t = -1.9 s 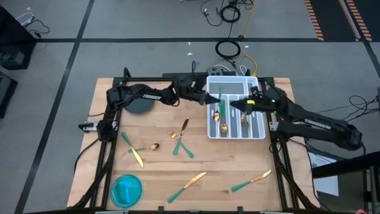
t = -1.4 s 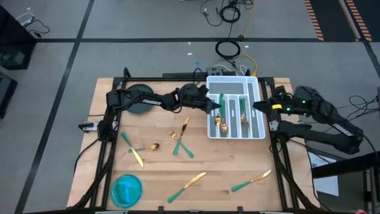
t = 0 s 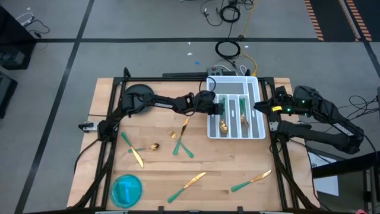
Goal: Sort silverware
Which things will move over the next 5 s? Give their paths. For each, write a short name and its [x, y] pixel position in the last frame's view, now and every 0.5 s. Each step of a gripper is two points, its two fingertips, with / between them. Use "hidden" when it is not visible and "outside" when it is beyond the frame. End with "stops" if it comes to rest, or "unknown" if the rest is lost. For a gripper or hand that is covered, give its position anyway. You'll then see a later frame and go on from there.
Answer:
robot's left gripper: [224, 109]/[224, 109] [225, 112]/[225, 112] [225, 112]/[226, 112] [223, 114]/[224, 114] [225, 104]/[227, 104] [180, 97]/[181, 101] [153, 126]/[155, 129] [138, 135]/[141, 137] [131, 140]/[135, 141] [142, 140]/[144, 143] [145, 144]/[146, 147]

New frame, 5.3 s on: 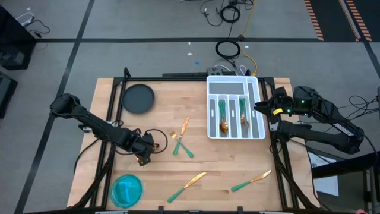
green-handled gold spoon: [145, 149] [145, 149] [144, 147] [146, 146] [151, 142] [158, 135] [167, 117] [183, 99] [201, 98] [218, 97] [221, 105]
green-handled gold knife: [132, 150] [132, 150] [132, 150] [133, 149] [135, 145] stops
robot's left gripper: [147, 147]/[148, 151] [146, 147]/[147, 150] [147, 144]/[148, 147] [147, 146]/[148, 146] [154, 143]/[154, 143] [162, 132]/[163, 132] [173, 119]/[173, 119] [190, 85]/[190, 85] [211, 79]/[211, 79] [218, 99]/[218, 99] [221, 107]/[221, 107]

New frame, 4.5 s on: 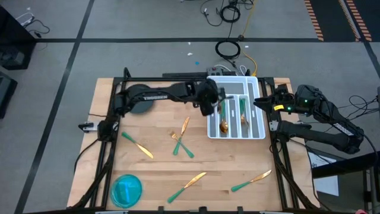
green-handled gold spoon: [218, 97] [221, 105] [223, 112] [223, 114] stops
robot's left gripper: [218, 99]/[218, 99] [221, 107]/[221, 107] [224, 113]/[224, 113] [224, 113]/[224, 113] [224, 118]/[224, 118] [224, 119]/[224, 119] [225, 119]/[224, 119] [226, 119]/[224, 119] [226, 111]/[223, 112] [186, 82]/[187, 86] [153, 106]/[154, 110]

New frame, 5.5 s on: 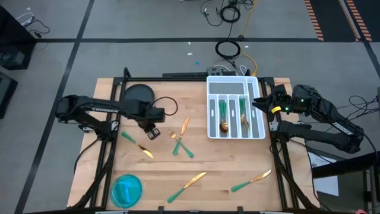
green-handled gold knife: [186, 187] [186, 187] [186, 187] [186, 187] [186, 187] [186, 186] [186, 186] [186, 186] [187, 183] [190, 174] [191, 160]
robot's left gripper: [148, 125]/[150, 128] [152, 134]/[155, 137] [177, 134]/[179, 137] [167, 123]/[168, 126] [163, 113]/[164, 116] stops
robot's right gripper: [251, 103]/[253, 100] [251, 103]/[253, 100] [223, 138]/[222, 133] [203, 160]/[200, 155] [192, 180]/[188, 176] [181, 190]/[177, 185] [182, 194]/[178, 190] [183, 189]/[183, 189] [181, 186]/[181, 186] [181, 176]/[181, 176] [180, 162]/[180, 162]

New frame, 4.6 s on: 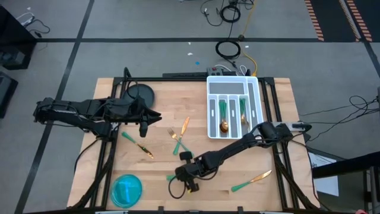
green-handled gold knife: [190, 172] [191, 158] [196, 140] [198, 124] [210, 112] [231, 109] [247, 112] [253, 110] stops
robot's left gripper: [161, 114]/[162, 118] [161, 114]/[162, 118] [161, 114]/[162, 117] [161, 114]/[162, 118] [160, 115]/[160, 119] [159, 115]/[160, 119] [159, 113]/[160, 116] [159, 111]/[160, 115] [159, 111]/[160, 114] [158, 109]/[160, 113] [158, 107]/[160, 110]
robot's right gripper: [180, 174]/[180, 174] [182, 157]/[182, 157] [190, 138]/[190, 138] [194, 121]/[194, 121] [202, 106]/[202, 106] [225, 99]/[225, 99] [242, 102]/[242, 102] [251, 101]/[251, 101] [250, 102]/[250, 102] [251, 102]/[251, 102] [251, 107]/[251, 107]

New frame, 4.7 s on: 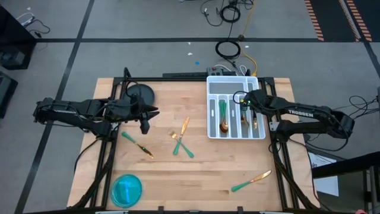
green-handled gold knife: [251, 181] [251, 181] [251, 181] [251, 181] [251, 181] [251, 181] [251, 181] [251, 180] [251, 179] [251, 178] [241, 176]
robot's left gripper: [158, 108]/[160, 112] [158, 106]/[159, 109] [157, 104]/[159, 107] [157, 104]/[159, 107] [157, 104]/[159, 107] [157, 104]/[159, 107] [156, 101]/[158, 104] stops
robot's right gripper: [252, 103]/[252, 103] [251, 108]/[252, 108] [249, 106]/[254, 106] [243, 93]/[248, 90] [239, 139]/[239, 133] [246, 170]/[244, 163] [249, 183]/[248, 176] [247, 184]/[245, 178] [246, 180]/[246, 178] [246, 180]/[246, 180] [236, 180]/[236, 180]

